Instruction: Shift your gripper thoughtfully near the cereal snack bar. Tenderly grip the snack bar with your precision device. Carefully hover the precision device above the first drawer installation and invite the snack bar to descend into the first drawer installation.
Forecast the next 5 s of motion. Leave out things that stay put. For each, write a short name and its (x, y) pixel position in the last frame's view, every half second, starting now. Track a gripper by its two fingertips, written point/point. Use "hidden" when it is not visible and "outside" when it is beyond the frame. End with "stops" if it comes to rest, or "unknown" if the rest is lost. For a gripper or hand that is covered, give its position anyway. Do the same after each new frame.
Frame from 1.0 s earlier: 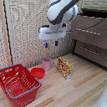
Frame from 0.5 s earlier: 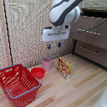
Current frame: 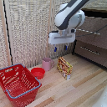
yellow cereal snack box: (65, 68) (65, 68) (65, 68) (65, 68) (65, 68) (66, 62) (68, 49) (70, 34) (72, 19) (79, 8) (87, 2)
gripper: (65, 50)/(56, 51) (68, 55)/(59, 55) (69, 61)/(60, 62) (68, 65)/(60, 65) (67, 65)/(61, 65) (66, 58)/(63, 59) (68, 46)/(65, 46) (69, 32)/(67, 32) (71, 16)/(68, 16) (78, 2)/(75, 2) outside

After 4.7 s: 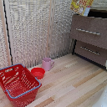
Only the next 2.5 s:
yellow cereal snack box: (82, 3) (90, 1) (96, 0) (98, 0) (99, 0) hidden

